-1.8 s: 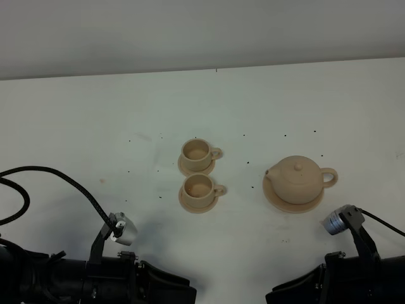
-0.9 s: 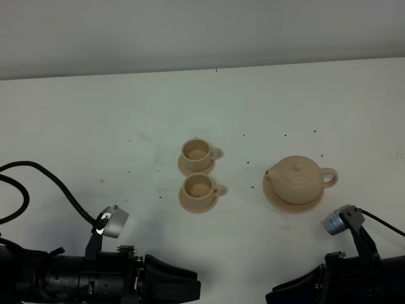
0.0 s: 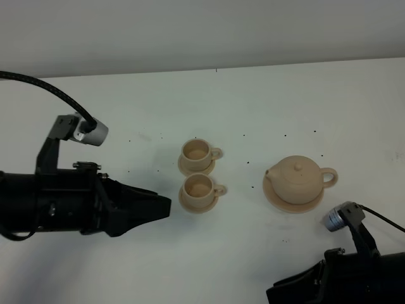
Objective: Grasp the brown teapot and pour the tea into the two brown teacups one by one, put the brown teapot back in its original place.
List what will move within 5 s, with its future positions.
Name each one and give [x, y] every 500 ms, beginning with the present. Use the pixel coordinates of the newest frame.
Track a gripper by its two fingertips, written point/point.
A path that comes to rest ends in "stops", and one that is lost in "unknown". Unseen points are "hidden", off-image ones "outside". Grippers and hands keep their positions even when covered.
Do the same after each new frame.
right gripper: [268, 298]/[275, 289] [276, 256]/[279, 242] [285, 214]/[284, 194] [293, 186]/[289, 161] [301, 177]/[294, 145] [307, 168]/[297, 130] [302, 160]/[287, 124] [297, 152]/[277, 117] [303, 159]/[284, 129] [315, 172]/[306, 149] [336, 164]/[321, 145]

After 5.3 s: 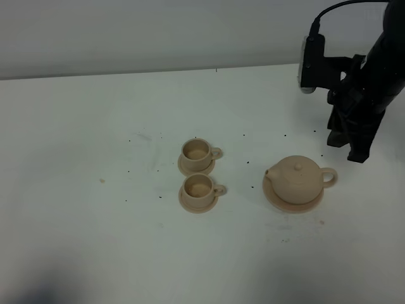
right gripper: [356, 160]/[334, 144] [348, 173]/[324, 161] [347, 180]/[325, 171] [346, 183]/[327, 175] [343, 187]/[327, 180] [344, 189]/[328, 182] [345, 189]/[328, 180] [345, 191]/[328, 180] [343, 191]/[326, 179] [340, 191]/[324, 178] [333, 191]/[322, 181]

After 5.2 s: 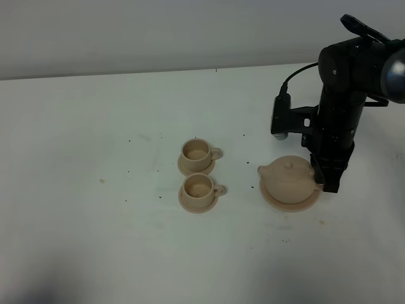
right gripper: [330, 191]/[320, 182] [316, 192]/[321, 183] [319, 194]/[322, 185] [321, 197]/[322, 187] [323, 198]/[321, 187] [321, 198]/[319, 187] [321, 199]/[319, 186] [323, 199]/[320, 186] [321, 199]/[319, 186] [319, 195]/[318, 183] [316, 191]/[317, 180]

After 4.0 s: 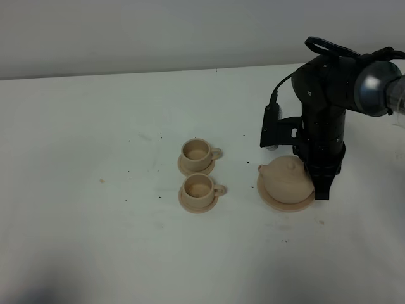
brown teapot: [289, 179] [288, 177] [286, 175] [285, 174] [283, 167] [276, 155] [262, 141] [245, 128] [238, 127] [232, 131] [228, 134]
right gripper: [321, 199]/[319, 186] [319, 195]/[318, 183] [316, 191]/[317, 180] [313, 186]/[316, 177] [311, 181]/[314, 171] [305, 173]/[307, 162] [291, 164]/[291, 153] [272, 152]/[272, 140] [264, 152]/[264, 139] [260, 157]/[258, 143] [259, 160]/[256, 145]

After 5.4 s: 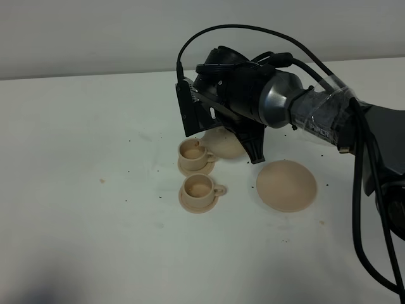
brown teapot: [226, 136] [227, 132] [226, 130] [225, 131] [224, 128] [223, 125] [224, 124] [223, 123] [221, 122] [220, 120] [219, 118]
right gripper: [258, 161]/[256, 146] [260, 158]/[257, 143] [260, 156]/[257, 141] [258, 157]/[255, 141] [258, 154]/[255, 139] [259, 152]/[255, 137] [261, 150]/[256, 135] [261, 147]/[257, 132] [262, 144]/[256, 129] [262, 140]/[257, 125] [262, 137]/[256, 122]

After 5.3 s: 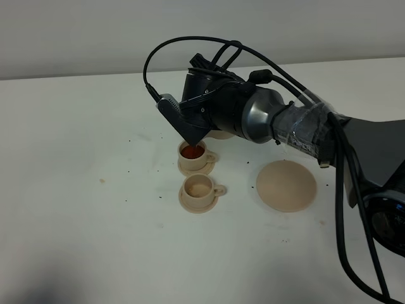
brown teapot: [219, 117] [219, 117] [218, 117] [218, 121] [219, 124] [215, 119] [219, 119] [225, 125] [230, 127] [231, 130] [234, 134]
right gripper: [262, 135]/[256, 120] [262, 135]/[256, 119] [261, 134]/[256, 119] [259, 143]/[254, 127] [258, 149]/[253, 134] [249, 147]/[245, 132] [248, 145]/[245, 131] [256, 144]/[253, 130] [270, 140]/[261, 126] [270, 143]/[261, 129] [271, 145]/[263, 132]

